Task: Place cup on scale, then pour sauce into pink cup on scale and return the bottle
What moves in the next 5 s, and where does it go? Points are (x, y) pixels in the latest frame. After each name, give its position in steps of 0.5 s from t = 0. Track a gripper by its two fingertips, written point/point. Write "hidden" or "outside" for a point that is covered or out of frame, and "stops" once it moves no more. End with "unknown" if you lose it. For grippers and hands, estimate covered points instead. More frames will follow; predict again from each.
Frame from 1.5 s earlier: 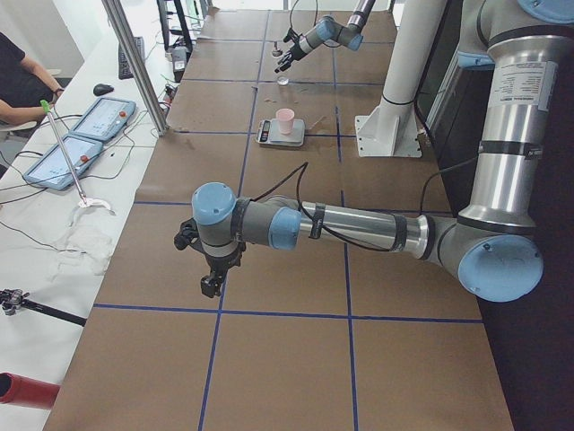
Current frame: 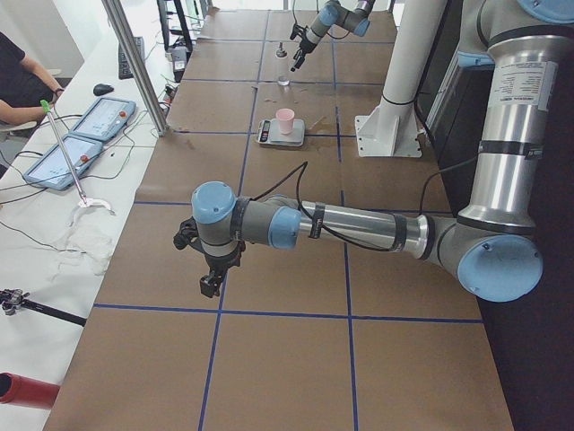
robot's left gripper: (217, 293)/(236, 266) (217, 293)/(236, 266) (217, 294)/(236, 267) (216, 293)/(235, 267) (215, 291)/(234, 265) (214, 291)/(234, 265) (216, 294)/(236, 267) (228, 306)/(245, 278) (234, 316)/(250, 286) stops
robot's right gripper: (294, 72)/(296, 61) (308, 68)/(310, 57) (318, 56)/(321, 45) (306, 35)/(307, 24) (292, 10)/(291, 1) outside (281, 5)/outside (276, 7)/(275, 1) (277, 9)/(277, 3) stops

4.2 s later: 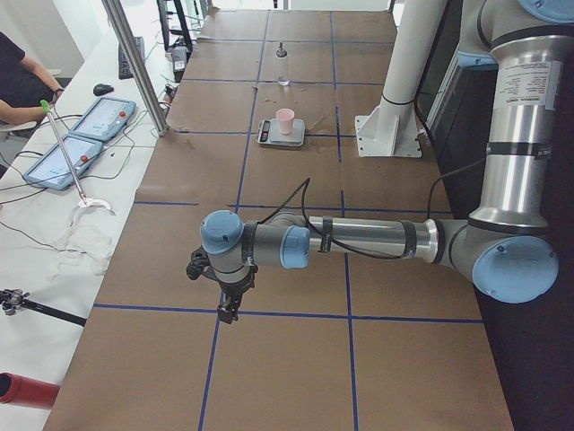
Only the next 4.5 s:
robot's left gripper: (235, 317)/(251, 288) (234, 317)/(249, 287) (234, 316)/(246, 285) (234, 315)/(244, 284) (234, 315)/(243, 283) (232, 312)/(241, 281) (229, 309)/(239, 277) stops

